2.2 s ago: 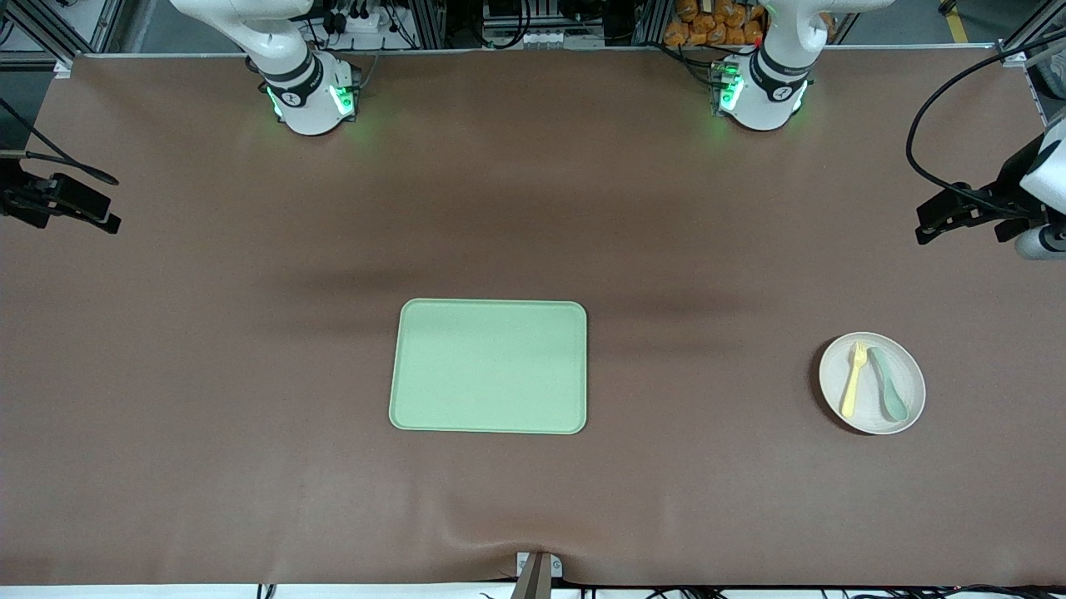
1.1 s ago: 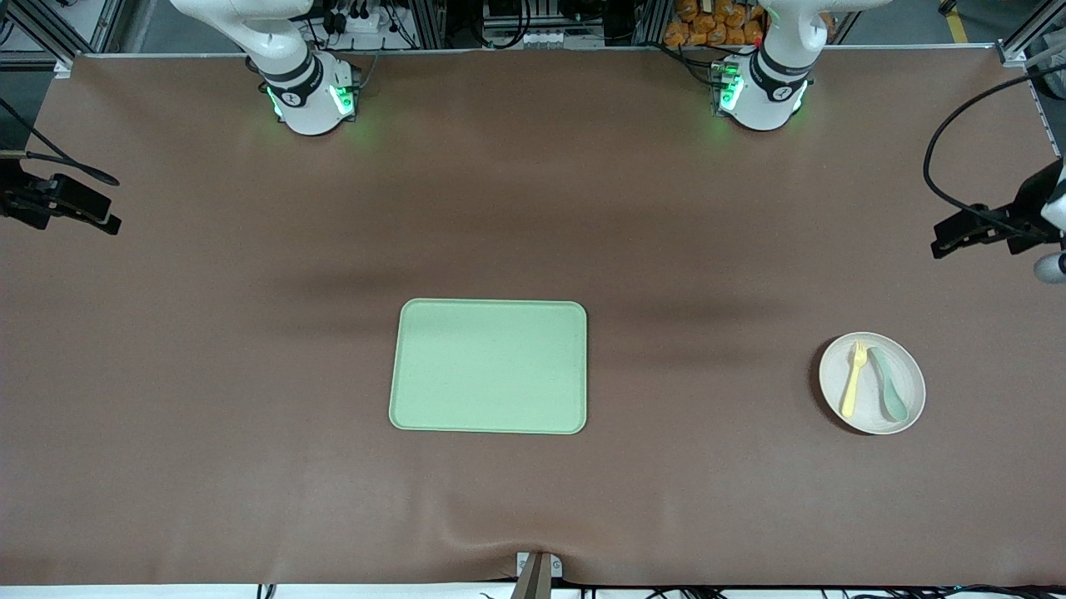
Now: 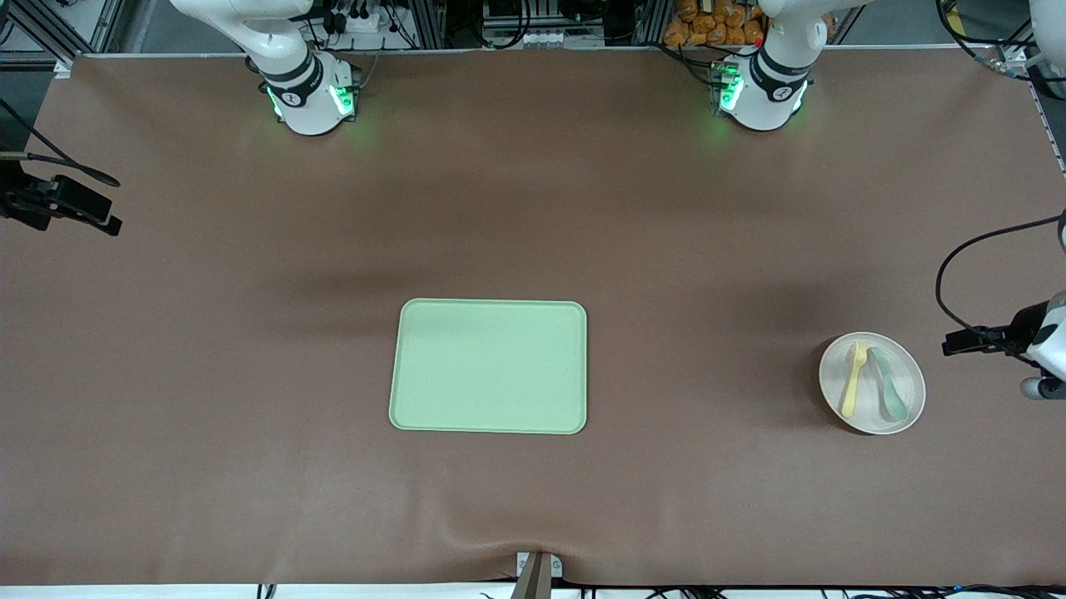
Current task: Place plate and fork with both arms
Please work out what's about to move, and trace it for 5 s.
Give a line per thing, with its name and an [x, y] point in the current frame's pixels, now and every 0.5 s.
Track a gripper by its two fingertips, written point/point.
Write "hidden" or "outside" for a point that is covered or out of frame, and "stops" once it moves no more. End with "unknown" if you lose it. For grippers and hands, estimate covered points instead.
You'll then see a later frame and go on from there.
round beige plate: [873, 383] [873, 383] [873, 383] [873, 383] [873, 383] [873, 383] [873, 383] [872, 387] [848, 394] [818, 402] [774, 406]
yellow fork: [855, 379] [855, 379] [855, 379] [855, 379] [855, 379] [855, 379] [855, 379] [853, 384] [831, 391] [804, 400] [762, 404]
grey-green spoon: [889, 384] [889, 384] [889, 384] [889, 384] [889, 384] [889, 384] [889, 384] [889, 389] [867, 396] [837, 405] [793, 409]
robot's left gripper: [948, 352]/[1004, 351] [929, 374]/[977, 374] [921, 380]/[958, 379] [913, 383]/[939, 383] [919, 382]/[937, 382] [917, 383]/[927, 384] [918, 385]/[921, 385] [920, 387]/[922, 387] [906, 388]/[908, 388] [880, 400]/[881, 400] [816, 408]/[818, 408]
robot's right gripper: [51, 225]/[117, 229] [58, 234]/[123, 239] [68, 246]/[132, 251] [82, 255]/[144, 260] [91, 262]/[152, 267] stops

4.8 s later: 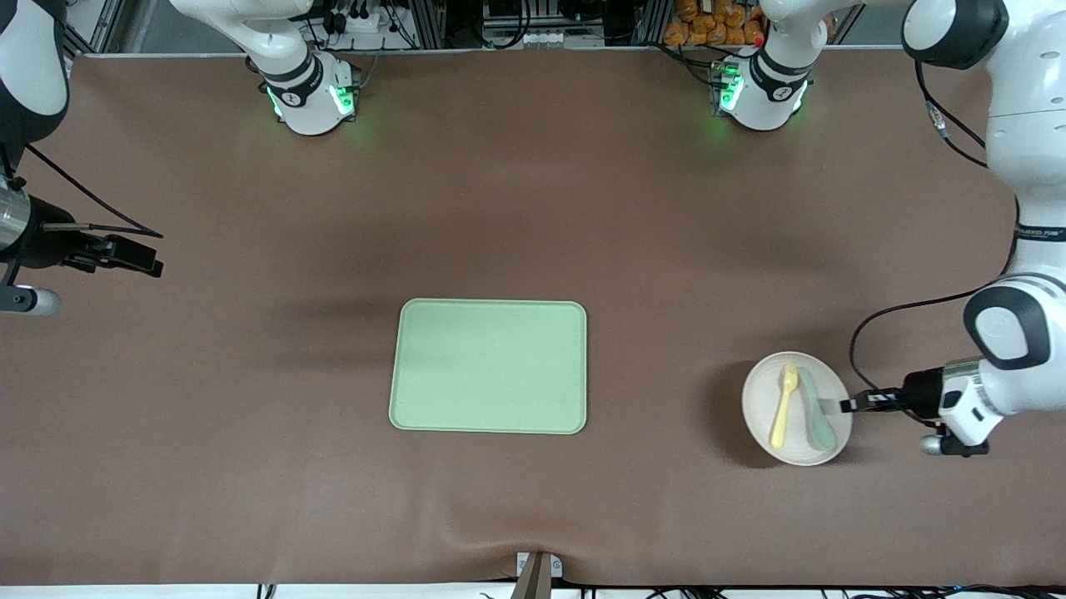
round beige plate: [798, 408] [721, 402] [645, 396] [575, 384] [559, 380] [536, 376] [529, 378] [510, 382] [495, 380] stops
yellow fork: [784, 406] [710, 400] [636, 394] [567, 382] [553, 380] [529, 375] [521, 376] [501, 380] [487, 380] stops
grey-green spoon: [816, 411] [741, 403] [666, 396] [598, 382] [582, 380] [558, 374] [549, 374] [531, 377] [517, 375] stops
robot's left gripper: [844, 407]/[845, 407] [756, 405]/[757, 404] [696, 391]/[698, 391] [613, 370]/[615, 370] [607, 371]/[609, 370] [591, 366]/[593, 365] [577, 362]/[579, 362] [552, 364]/[555, 364] [542, 363]/[544, 363] [527, 354]/[529, 353] [532, 357]/[537, 355]
robot's right gripper: [97, 266]/[158, 270] [99, 267]/[160, 270] [100, 267]/[160, 270] [100, 267]/[161, 270] [101, 266]/[161, 270] [101, 266]/[162, 269] [103, 264]/[163, 268] [103, 264]/[163, 268] [103, 264]/[163, 268] [104, 264]/[164, 268] [148, 280]/[205, 280]

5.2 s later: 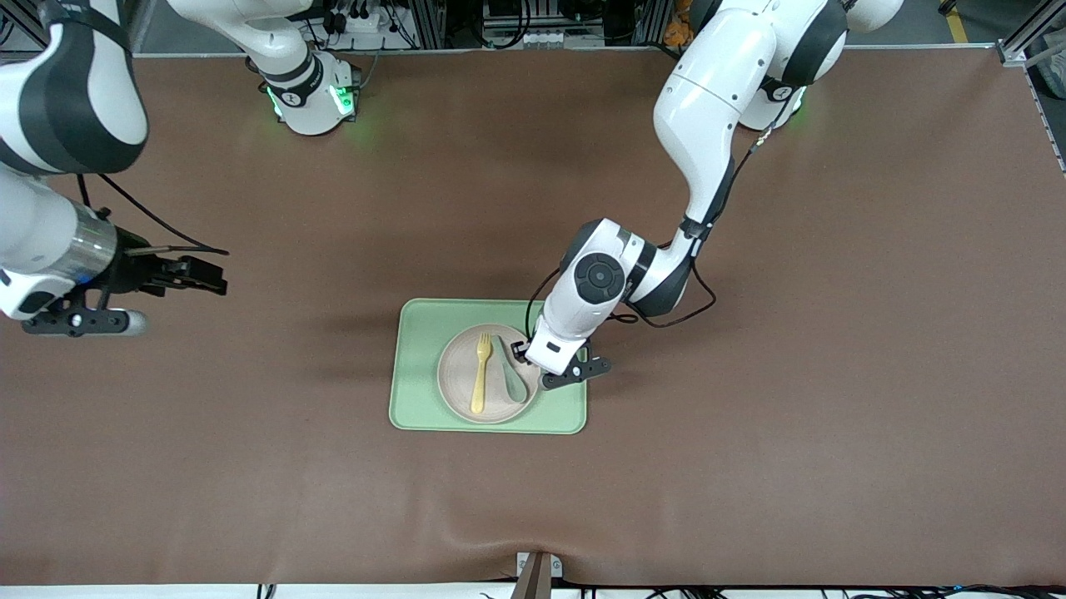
robot's left gripper: [528, 359]/[542, 355] [550, 386]/[592, 373] [639, 402]/[691, 392] [741, 413]/[798, 413] [820, 360]/[881, 361] [869, 307]/[936, 306] [870, 252]/[940, 247] [870, 231]/[939, 226] [896, 238]/[967, 232] stops
robot's right gripper: [166, 290]/[222, 288] [249, 329]/[304, 321] [376, 358]/[424, 346] [413, 386]/[458, 376] [438, 385]/[483, 377] [443, 379]/[488, 373] [447, 376]/[492, 372] [451, 372]/[495, 369] [454, 369]/[498, 366] [469, 370]/[484, 369] [473, 370]/[479, 370]

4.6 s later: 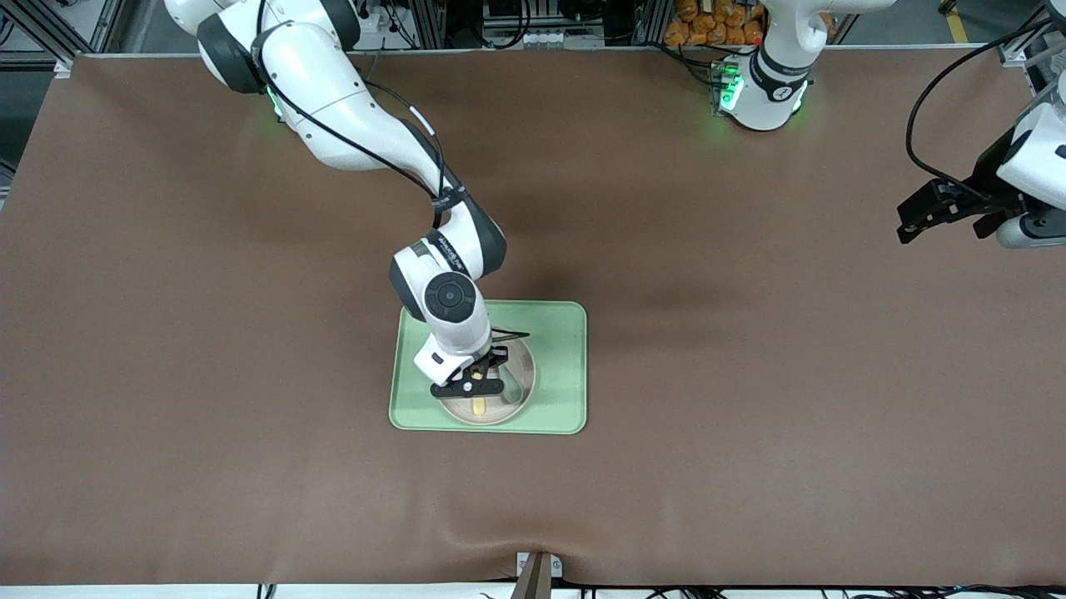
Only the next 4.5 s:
yellow fork: [481, 374] [471, 378] [460, 382] [437, 382] [408, 379] stops
robot's left gripper: [904, 238]/[974, 233] [903, 238]/[972, 233] [901, 239]/[971, 234] [899, 239]/[969, 234] [894, 241]/[963, 237] [885, 241]/[951, 237] [884, 237]/[950, 233] [885, 238]/[951, 234] [889, 238]/[955, 234] [898, 238]/[965, 235]
robot's right gripper: [472, 370]/[480, 369] [473, 370]/[480, 370] [472, 372]/[479, 372] [424, 379]/[431, 380] [400, 373]/[406, 374] [409, 371]/[416, 372] [407, 368]/[428, 370] [309, 379]/[357, 375] [158, 352]/[213, 345] [96, 243]/[160, 236]

